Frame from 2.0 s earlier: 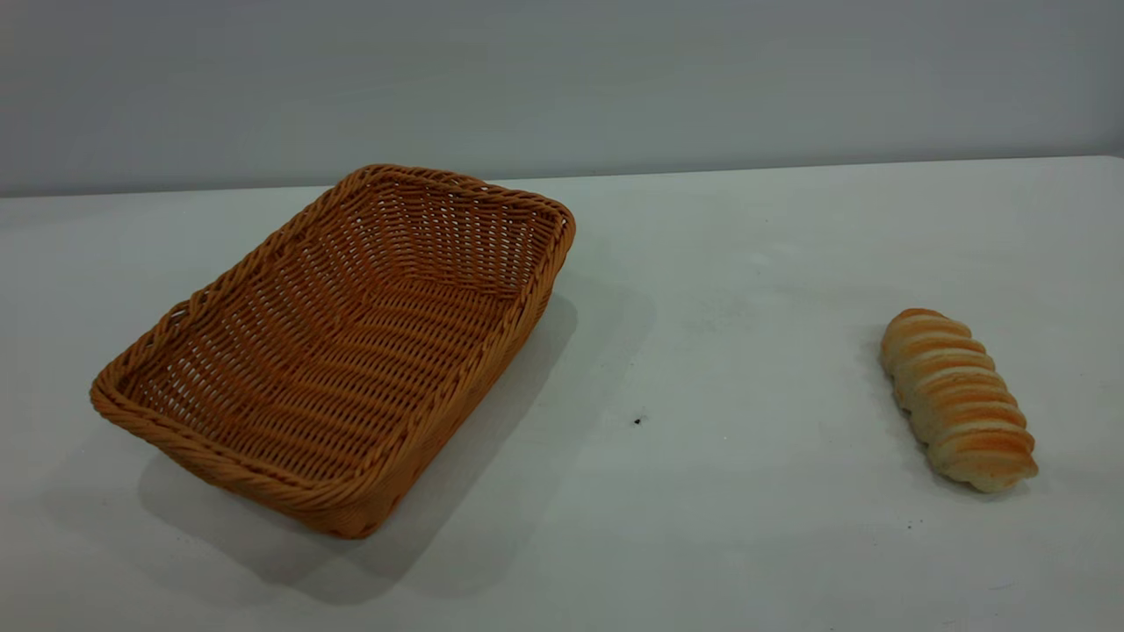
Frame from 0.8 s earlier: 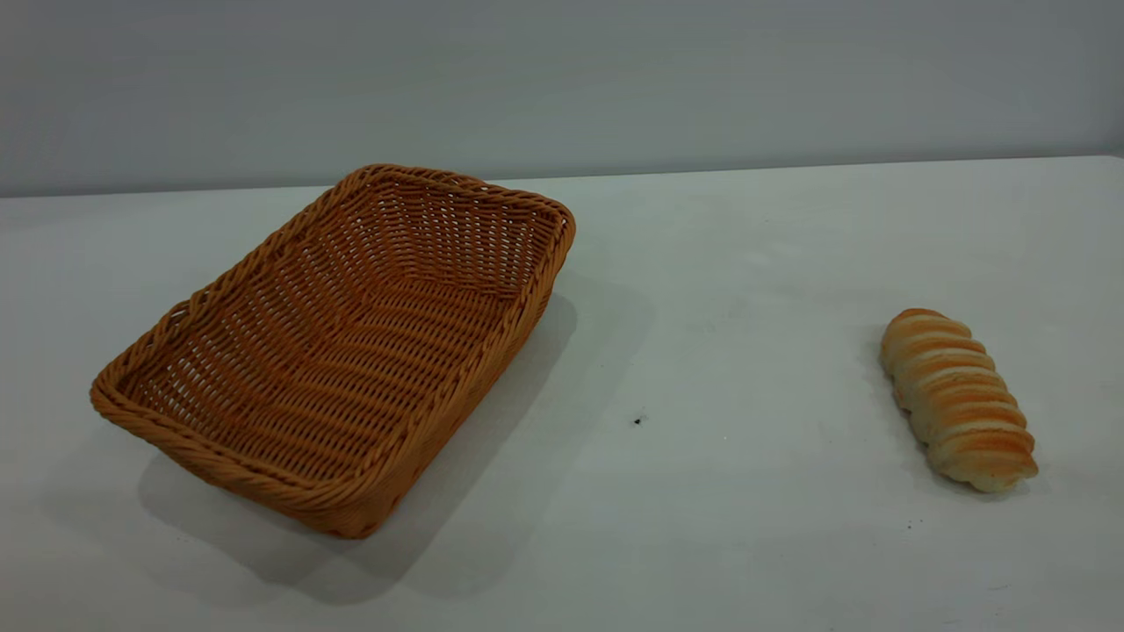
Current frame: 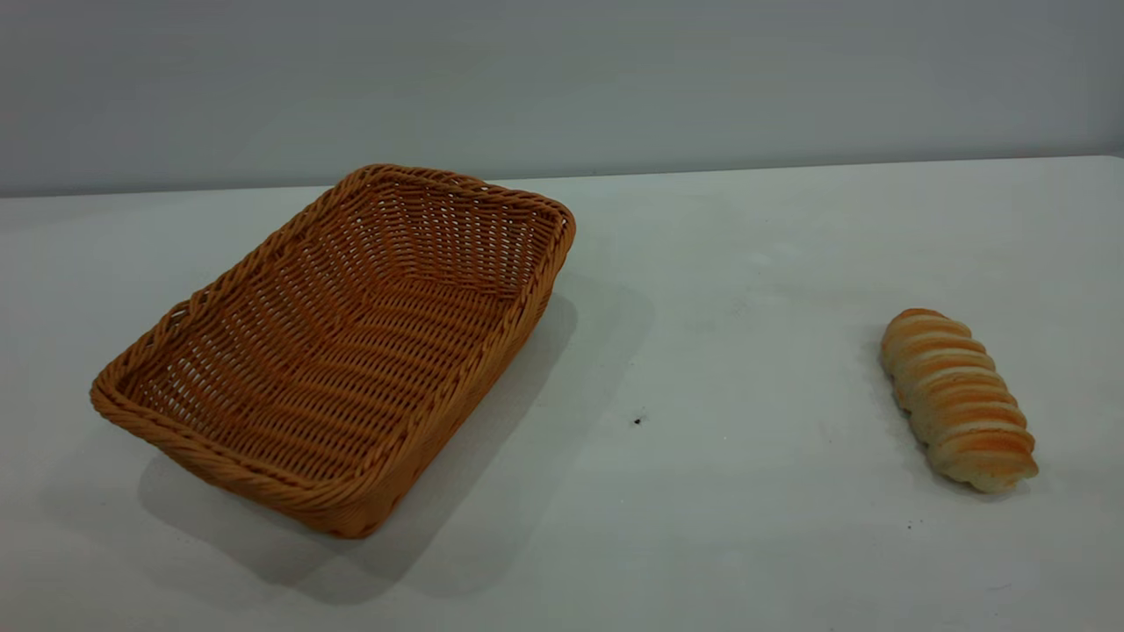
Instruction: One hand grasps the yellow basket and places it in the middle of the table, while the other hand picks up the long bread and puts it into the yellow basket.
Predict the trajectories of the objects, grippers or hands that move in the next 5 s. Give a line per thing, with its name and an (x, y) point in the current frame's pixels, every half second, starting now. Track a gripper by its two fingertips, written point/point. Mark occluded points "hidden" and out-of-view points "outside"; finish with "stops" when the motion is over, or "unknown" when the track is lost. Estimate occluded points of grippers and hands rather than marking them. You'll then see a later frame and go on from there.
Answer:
yellow-brown wicker basket: (339, 348) (339, 348) (339, 348) (339, 348) (339, 348) (339, 348) (339, 348) (339, 348) (342, 346) (380, 330) (405, 301)
left gripper: outside outside outside outside (114, 291)/(5, 339) (70, 398)/(0, 452) (172, 411)/(88, 478) (210, 409)/(138, 478) (229, 411)/(169, 474) (216, 397)/(194, 430) (217, 344)/(191, 360)

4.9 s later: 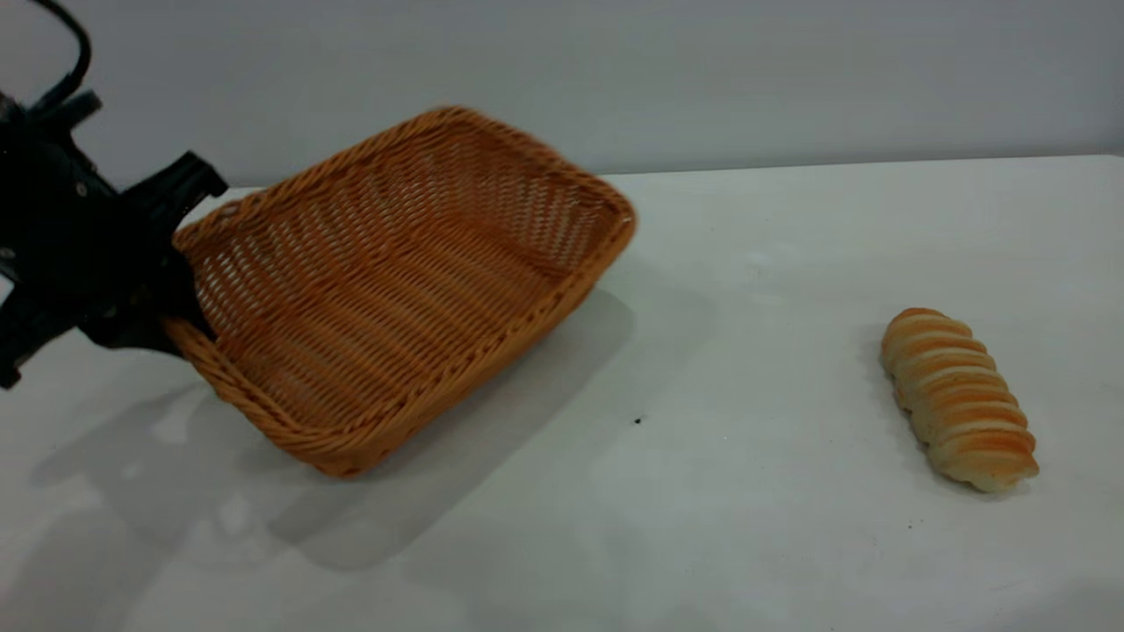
yellow-brown wicker basket: (397, 290) (446, 362) (474, 381) (494, 378) (513, 376) stops
left gripper: (214, 341)/(190, 358) (233, 364)/(199, 368) (265, 361)/(222, 365) (301, 348)/(251, 356) (338, 335)/(279, 348) outside outside outside outside outside outside
right gripper: outside outside outside outside outside outside outside (968, 299)/(1066, 260) (943, 332)/(1034, 306) (921, 366)/(1006, 350) (924, 399)/(1005, 384)

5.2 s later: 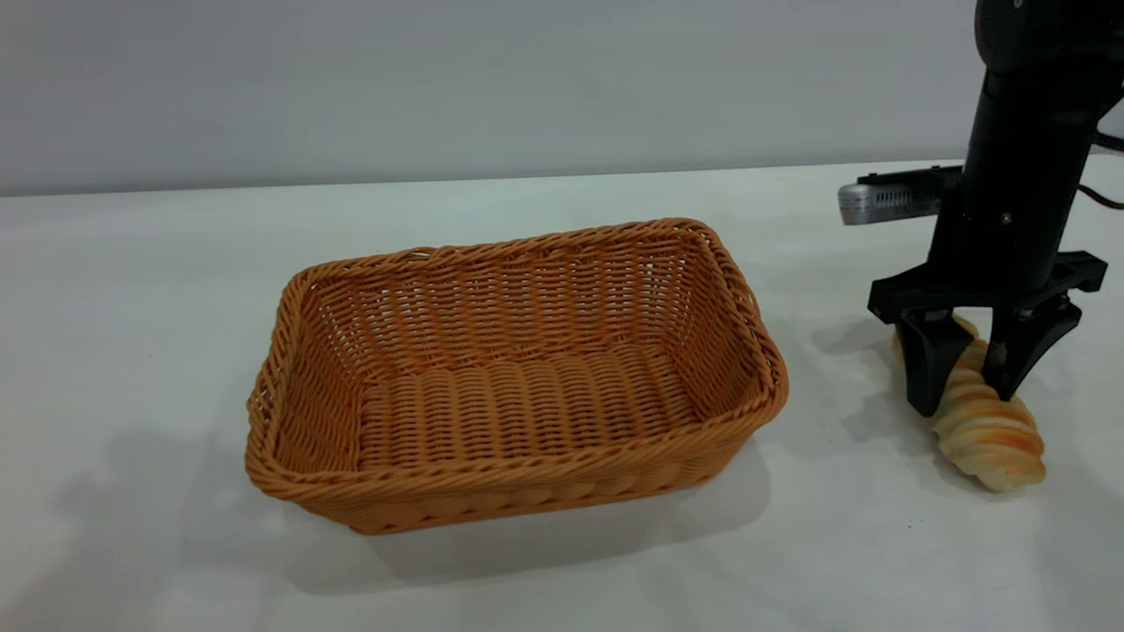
long ridged bread: (969, 402) (971, 404) (971, 404) (995, 238) (773, 177) (675, 269) (577, 360) (523, 411) stops
right gripper: (926, 414)/(1005, 400) (932, 428)/(999, 404) (964, 416)/(996, 397) (988, 249)/(1021, 226) (771, 191)/(804, 169) (682, 246)/(723, 221) (594, 301)/(641, 273) (591, 284)/(641, 258) (698, 177)/(746, 157) (746, 65)/(797, 47) outside

